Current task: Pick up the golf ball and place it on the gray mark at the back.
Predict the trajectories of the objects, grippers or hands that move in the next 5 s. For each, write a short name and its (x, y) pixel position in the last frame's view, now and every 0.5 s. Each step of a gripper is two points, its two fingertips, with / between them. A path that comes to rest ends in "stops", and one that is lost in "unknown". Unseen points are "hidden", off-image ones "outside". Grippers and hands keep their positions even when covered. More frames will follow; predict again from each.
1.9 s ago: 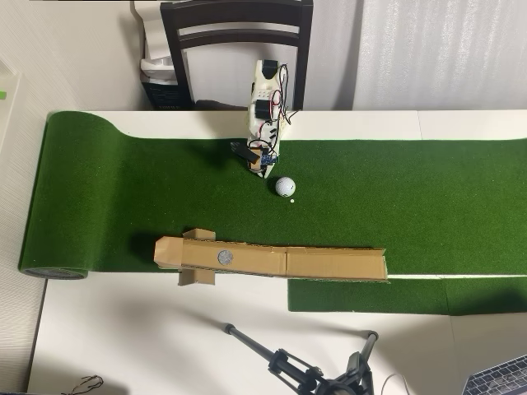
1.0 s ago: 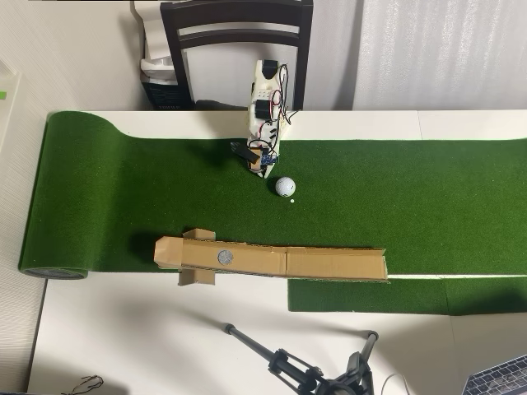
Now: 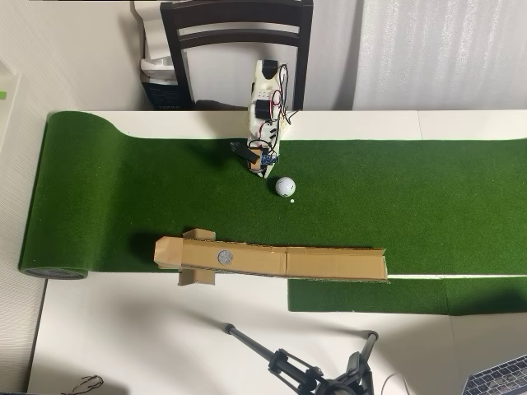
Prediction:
gripper: (261, 182)/(261, 182) (261, 182)/(261, 182) (261, 183)/(261, 181) (261, 180)/(264, 164) (260, 171)/(262, 159) (284, 172)/(288, 157) (298, 174)/(302, 153) (299, 183)/(303, 158) (303, 187)/(307, 163) (298, 193)/(303, 167) (300, 199)/(305, 173)

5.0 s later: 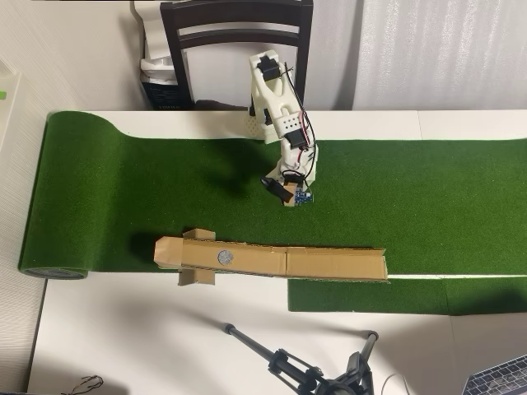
gripper: (300, 199)/(305, 173) (308, 198)/(312, 171) (309, 197)/(312, 171) (305, 199)/(310, 172) (301, 197)/(306, 169) (301, 197)/(305, 169) (298, 198)/(303, 174) (298, 198)/(304, 174) (298, 199)/(303, 178) (294, 200)/(300, 179) (293, 200)/(299, 183)

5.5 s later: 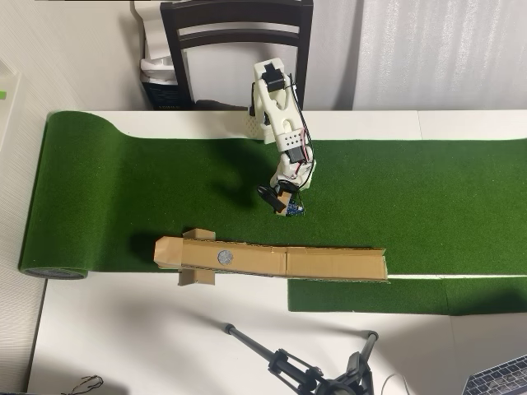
white golf ball: (285, 188) (289, 198) (268, 223) (245, 248) (245, 252) (245, 253) (245, 253) (249, 255) (297, 259) (386, 270) (442, 275)
gripper: (293, 201)/(298, 185) (295, 216)/(301, 201) (278, 236)/(283, 222) (250, 262)/(254, 248) (248, 272)/(251, 257) (248, 272)/(251, 257) (248, 272)/(251, 257) (248, 273)/(250, 253) (246, 271)/(248, 251) (246, 235)/(249, 214) (266, 182)/(268, 173)

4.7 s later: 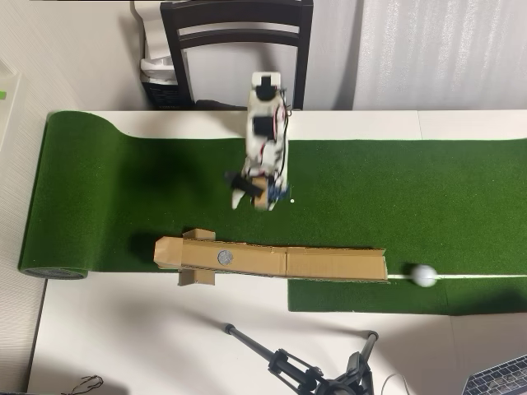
white golf ball: (424, 276) (454, 274) (485, 273) (503, 272) stops
gripper: (263, 220)/(265, 201) (261, 166)/(264, 159) (256, 142)/(260, 143) (256, 166)/(260, 163) (267, 184)/(270, 171) (277, 183)/(280, 169) (277, 182)/(277, 182) (277, 182)/(277, 182) (270, 183)/(270, 183) stops

